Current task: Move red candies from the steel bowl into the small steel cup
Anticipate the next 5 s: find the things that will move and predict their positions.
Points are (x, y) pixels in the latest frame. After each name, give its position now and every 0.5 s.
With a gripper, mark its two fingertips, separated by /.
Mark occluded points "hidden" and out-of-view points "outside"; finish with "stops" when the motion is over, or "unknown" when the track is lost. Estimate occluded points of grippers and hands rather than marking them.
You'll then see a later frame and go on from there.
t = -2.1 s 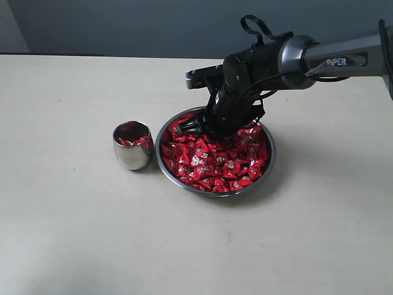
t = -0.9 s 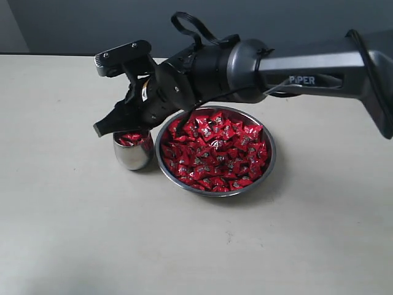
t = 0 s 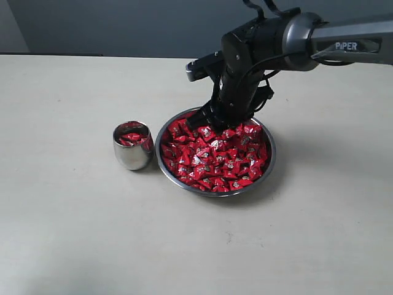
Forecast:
red wrapped candy: (206, 132) (206, 137) (205, 136) (205, 133) (203, 135) (202, 136) (201, 137) (201, 136) (198, 134) (196, 132) hidden
robot's right gripper: (213, 136)/(228, 129) (226, 141)/(233, 138) (228, 128)/(228, 128) (208, 136)/(229, 129) (219, 136)/(219, 136) (187, 104)/(189, 103) (209, 139)/(229, 132) (216, 122)/(216, 122) (207, 124)/(224, 119) (210, 138)/(217, 136) (203, 111)/(212, 108)

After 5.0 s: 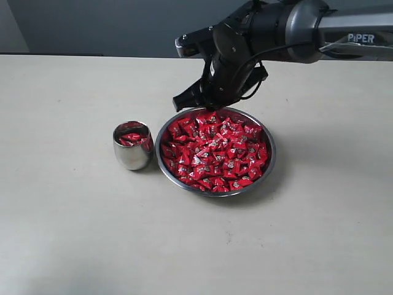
red wrapped candy: (184, 158) (184, 158) (184, 158) (184, 158) (184, 158) (185, 159) hidden hidden (133, 126) (129, 130) (129, 131)
robot's right gripper: (206, 112)/(215, 109) (129, 117)/(138, 114) (117, 128)/(141, 119) (191, 127)/(212, 118) (184, 158)/(205, 148) (192, 152)/(192, 152) (163, 113)/(164, 113) (120, 121)/(120, 121) (123, 119)/(125, 119) (113, 116)/(133, 112) (163, 110)/(182, 103)

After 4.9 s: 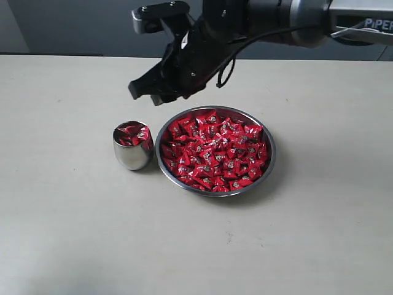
red wrapped candy: (196, 148) (196, 148) (196, 150) (191, 135) hidden (131, 125) stops
robot's right gripper: (148, 103)/(168, 97) (192, 140)/(209, 133) (202, 156)/(216, 151) (205, 137)/(205, 137) (175, 114)/(175, 114) (141, 133)/(141, 133) (142, 136)/(142, 136) (130, 134)/(152, 123) (139, 108)/(162, 98) (246, 83)/(247, 82) outside

